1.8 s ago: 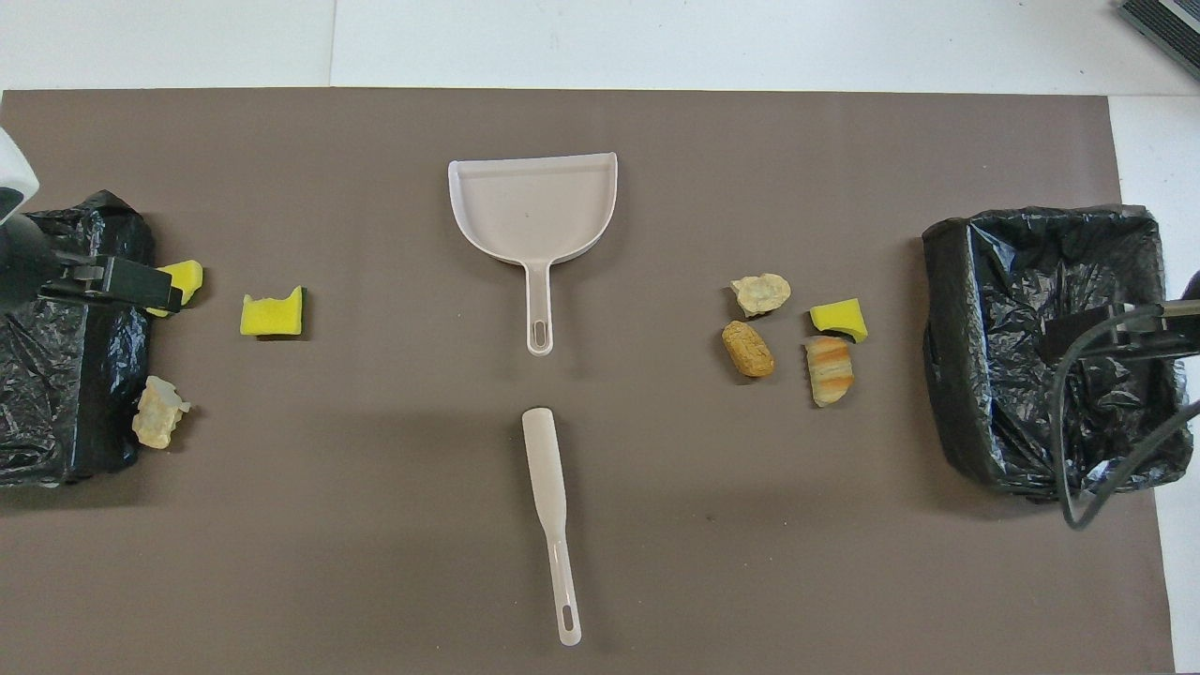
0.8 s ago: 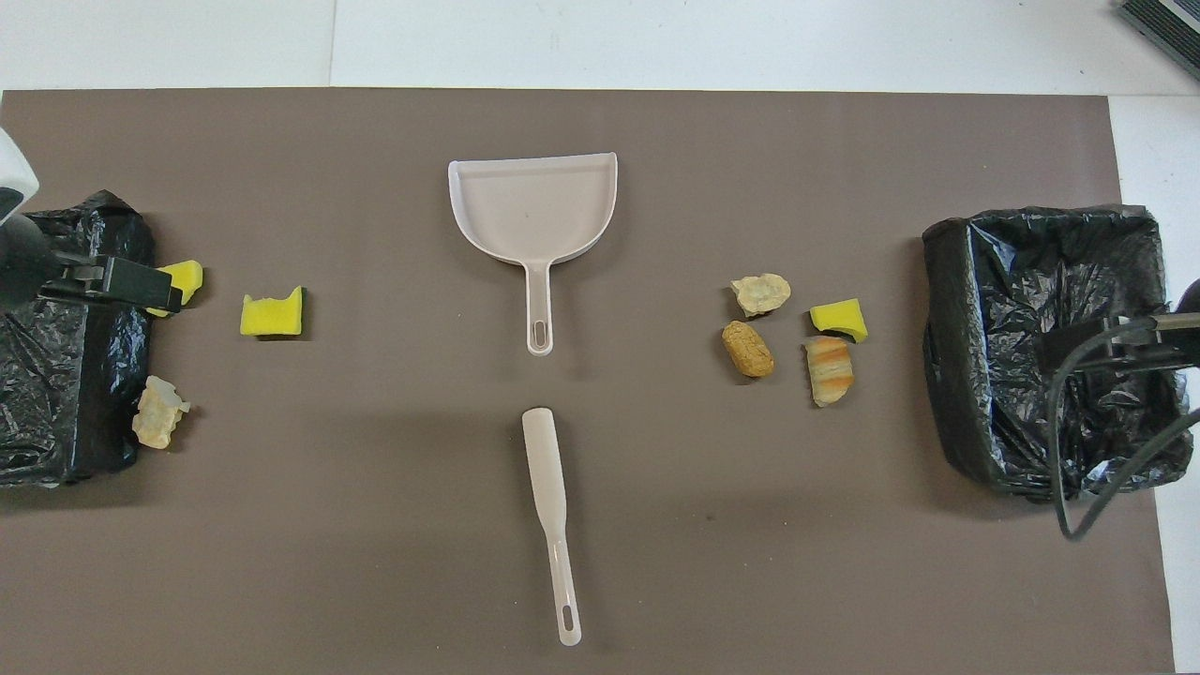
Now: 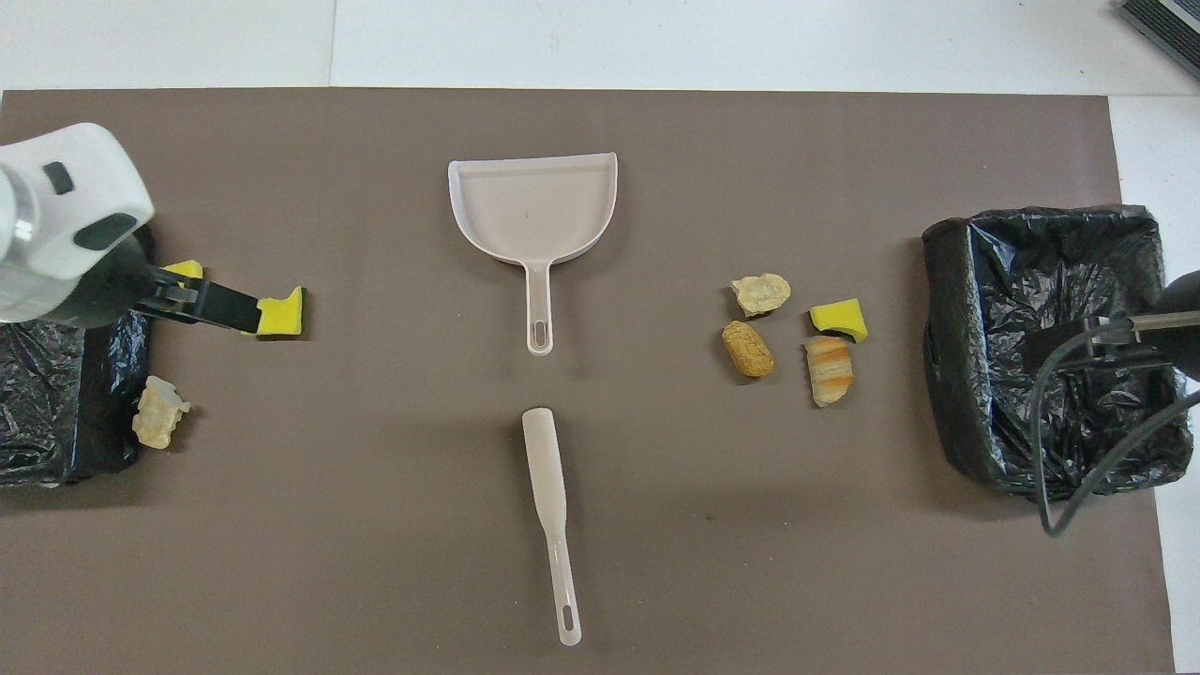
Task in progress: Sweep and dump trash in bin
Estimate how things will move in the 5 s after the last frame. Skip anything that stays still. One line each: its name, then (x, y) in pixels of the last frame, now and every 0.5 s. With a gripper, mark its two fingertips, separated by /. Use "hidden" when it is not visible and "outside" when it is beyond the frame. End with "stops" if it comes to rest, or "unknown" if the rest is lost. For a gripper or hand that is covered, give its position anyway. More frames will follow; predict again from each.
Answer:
beige dustpan: (534, 229) (534, 229) (534, 229) (534, 229) (534, 229) (534, 229) (534, 229) (534, 229) (534, 220) (547, 216) (532, 316)
beige hand brush: (551, 523) (551, 523) (551, 523) (551, 523) (551, 523) (558, 525) (536, 530) (432, 524) (358, 479) (239, 379) (192, 324)
robot's left gripper: (263, 323)/(173, 303) (395, 409)/(305, 390) (494, 466)/(411, 459) (581, 541)/(509, 537) (589, 558)/(532, 557) (567, 560)/(547, 560) (516, 583)/(494, 584) (431, 543)/(408, 547) (310, 468)/(285, 472) (215, 382)/(190, 382) (161, 337)/(137, 336)
robot's right gripper: (1142, 354)/(1032, 359) (1103, 327)/(1000, 332) (948, 239)/(863, 242) (759, 259)/(684, 254) (643, 291)/(570, 283) (584, 304)/(513, 300) (571, 310)/(508, 315) (551, 302)/(524, 305) (567, 285)/(543, 290) (657, 297)/(637, 316) (649, 359)/(637, 383)

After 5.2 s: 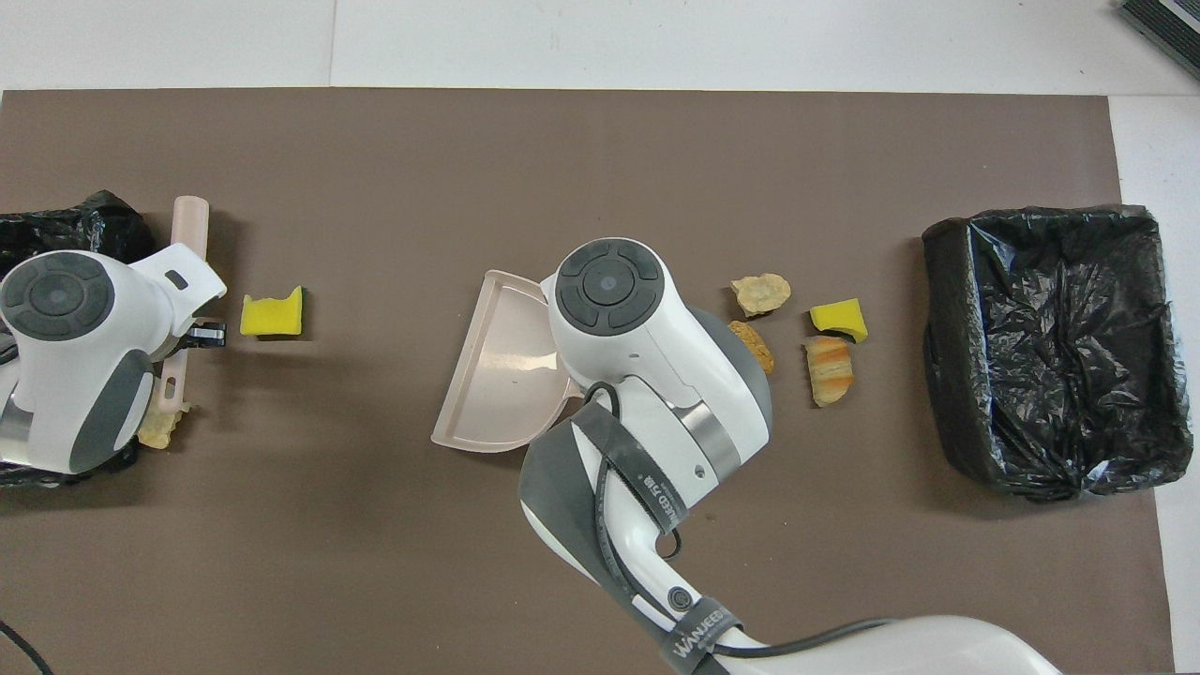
beige hand brush: (180, 306) (278, 313) (256, 338) (132, 438) (157, 455) (232, 422) (164, 411) (129, 437) (161, 446) (181, 429) (169, 420)
yellow sponge piece: (272, 313) (333, 334) (341, 341) stops
robot's left gripper: (185, 336)/(162, 335) (289, 347)/(266, 346) (230, 408)/(204, 411) (139, 473)/(111, 478) (171, 483)/(145, 486) (250, 453)/(226, 456) (158, 452)/(131, 456) (145, 487)/(119, 490) (183, 473)/(160, 479) (261, 428)/(239, 436) (179, 453)/(153, 458)

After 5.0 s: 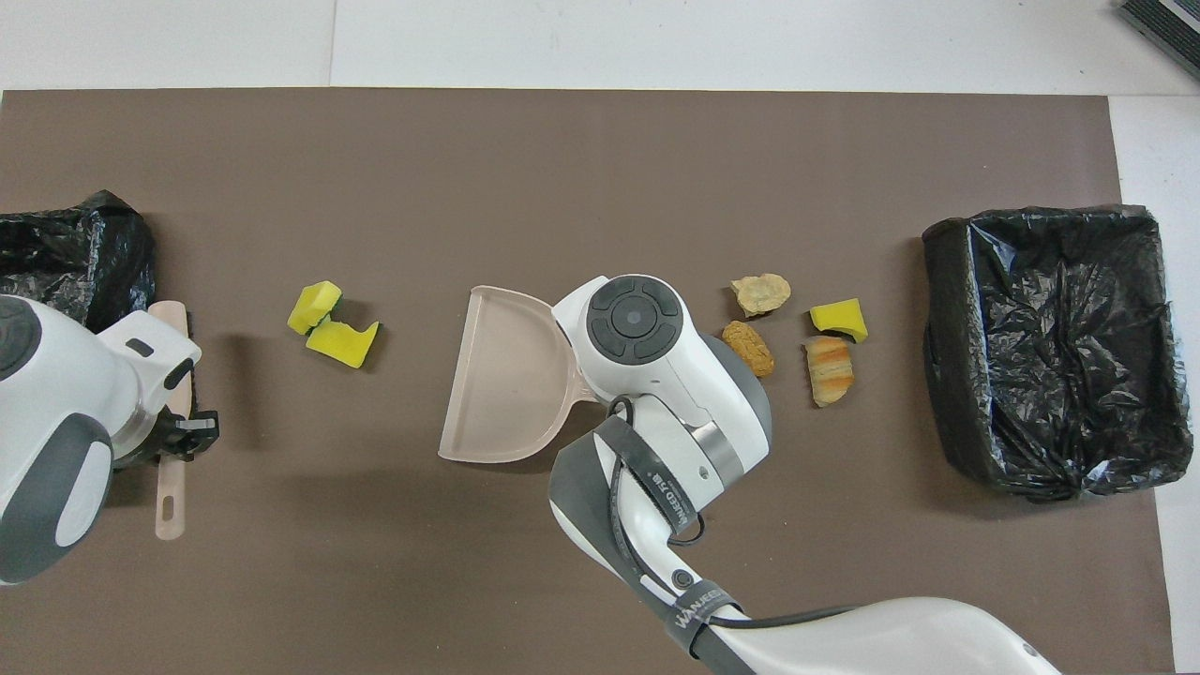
beige hand brush: (171, 418) (137, 472) (158, 468) (217, 434) (254, 404) (195, 437) (140, 475) (139, 498) (161, 489) (199, 475) (302, 425)
yellow sponge piece: (313, 306) (313, 306) (313, 306) (313, 306) (313, 306) (313, 306) (313, 306) (313, 306) (313, 306) (315, 305) (340, 294)
yellow sponge piece: (341, 341) (341, 341) (341, 341) (341, 341) (341, 341) (341, 341) (341, 341) (341, 341) (341, 341) (343, 341) (366, 335)
pale bread piece: hidden (171, 424) hidden hidden hidden hidden hidden (178, 423) (175, 416) (194, 398) (322, 346)
robot's left gripper: (183, 451)/(157, 456) (148, 508)/(122, 510) (180, 498)/(156, 503) (222, 479)/(200, 487) (283, 432)/(261, 441) (204, 471)/(179, 475) (127, 528)/(99, 531) (152, 539)/(125, 542) (192, 517)/(168, 522) (240, 494)/(218, 500) (320, 454)/(298, 456)
robot's right gripper: (624, 381)/(620, 404) (624, 381)/(620, 405) (625, 381)/(621, 404) (625, 381)/(621, 404) (625, 380)/(621, 404) (625, 380)/(621, 404) (627, 381)/(623, 404) (633, 377)/(629, 400) (638, 373)/(635, 396) stops

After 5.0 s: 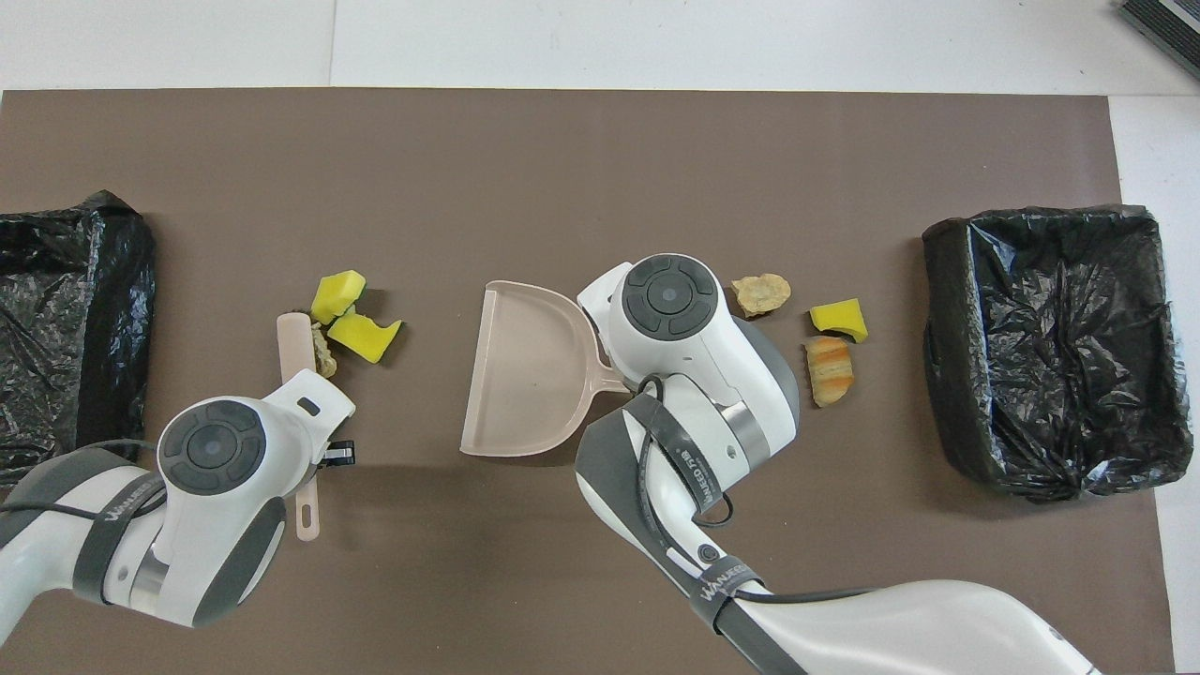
beige dustpan: (540, 371) (536, 367) (536, 367) (536, 367) (536, 367) (535, 369) (529, 373) (529, 373) (543, 365) (622, 321) (798, 296)
beige hand brush: (300, 426) (376, 420) (465, 449) (477, 444) (431, 406) (416, 392) (394, 360) (442, 383) (423, 377) (397, 367) (401, 387)
yellow sponge piece: (337, 294) (407, 286) (446, 292) (454, 294) (454, 294) (454, 294) (465, 300) (517, 335) (547, 362) (631, 320) (811, 294)
yellow sponge piece: (364, 336) (446, 339) (539, 358) (562, 361) (551, 354) (550, 356) (545, 362) (551, 372) (572, 373) (658, 333) (841, 309)
pale bread piece: (319, 347) (411, 345) (510, 370) (536, 378) (519, 381) (517, 381) (509, 383) (513, 393) (524, 407) (602, 368) (780, 347)
robot's left gripper: (318, 455)/(297, 457) (393, 449)/(373, 447) (487, 489)/(467, 484) (488, 477)/(467, 472) (404, 427)/(382, 423) (369, 382)/(350, 377) (447, 429)/(429, 420) (451, 440)/(433, 432) (414, 407)/(392, 400) (396, 403)/(373, 398) (414, 428)/(391, 425)
robot's right gripper: (645, 370)/(642, 394) (643, 377)/(638, 400) (643, 377)/(638, 400) (643, 377)/(638, 400) (639, 381)/(633, 404) (632, 395)/(623, 418) (631, 398)/(622, 421) (631, 398)/(622, 421) (633, 397)/(624, 419) (715, 356)/(705, 379) (926, 317)/(918, 343)

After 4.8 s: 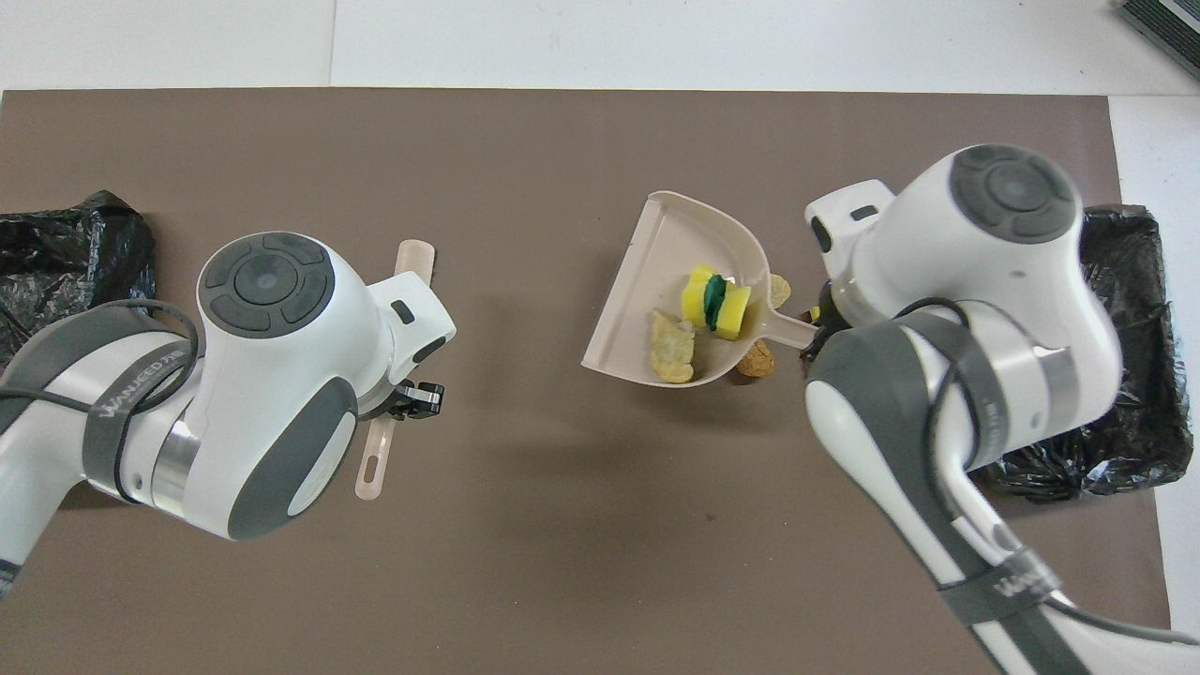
beige dustpan: (694, 296) (907, 299) (1140, 334) (1170, 323) (1165, 320) (1140, 312) (1108, 302) (1076, 292) (927, 260) (738, 232) (631, 234)
beige hand brush: (394, 367) (410, 407) (445, 462) (509, 525) (514, 536) (516, 538) stops
yellow sponge piece: (703, 296) (925, 295) (1172, 324) (1149, 307) (1103, 318) hidden hidden hidden hidden hidden (1044, 306)
yellow sponge piece: (731, 309) (955, 312) (1194, 343) (1189, 315) (1130, 336) hidden hidden hidden hidden hidden (1050, 343)
pale bread piece: (671, 345) (894, 352) (1146, 386) (1168, 374) (1077, 382) (1048, 385) (1047, 386) (1046, 388) hidden hidden (1046, 388)
robot's left gripper: (399, 407)/(376, 403) (415, 442)/(393, 440) (453, 501)/(431, 497) (518, 564)/(496, 560) (524, 571)/(504, 569) (521, 574)/(500, 572) (528, 570)/(497, 567) (552, 533)/(478, 529) (501, 417)/(426, 425) (398, 327)/(318, 336) (253, 295)/(165, 300)
robot's right gripper: (812, 330)/(803, 355) (1067, 330)/(1062, 357) outside outside outside outside outside outside (979, 329)/(951, 348) (760, 323)/(732, 324) (580, 333)/(555, 330)

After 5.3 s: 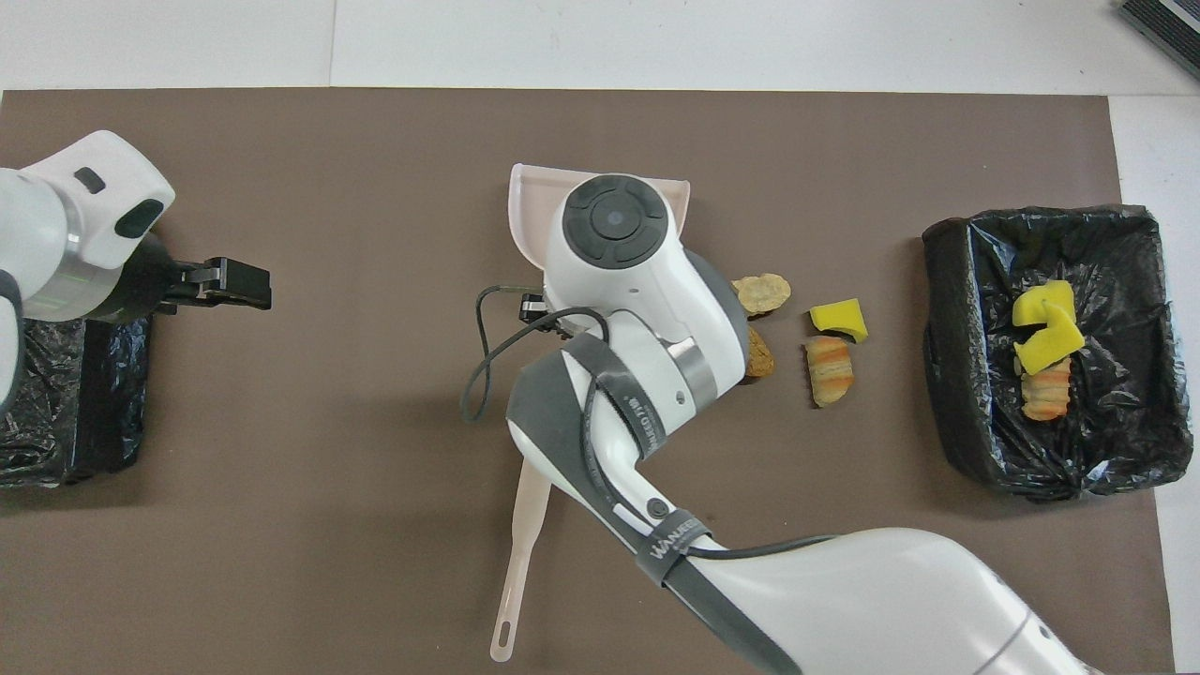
beige dustpan: (596, 240) (536, 247) (527, 249) stops
beige hand brush: (525, 536) (525, 536) (525, 536) (525, 536) (525, 536) (524, 536) (523, 536) (532, 536) (637, 513) (885, 405) (913, 390)
robot's left gripper: (212, 285)/(122, 293) (132, 293)/(38, 296) (136, 306)/(40, 306) (127, 306)/(28, 306) (144, 311)/(46, 309) (160, 312)/(61, 306) (165, 311)/(64, 303) (235, 291)/(141, 271) (427, 260)/(352, 234) (530, 282)/(461, 264) (559, 328)/(492, 315)
robot's right gripper: (541, 333)/(516, 331) (538, 335)/(494, 332) (576, 433)/(493, 432) (534, 583)/(455, 576) (551, 587)/(481, 573) (541, 589)/(486, 579) (523, 588)/(503, 585) (569, 581)/(548, 577) (766, 516)/(742, 515) (918, 437)/(894, 440) (911, 431)/(890, 435)

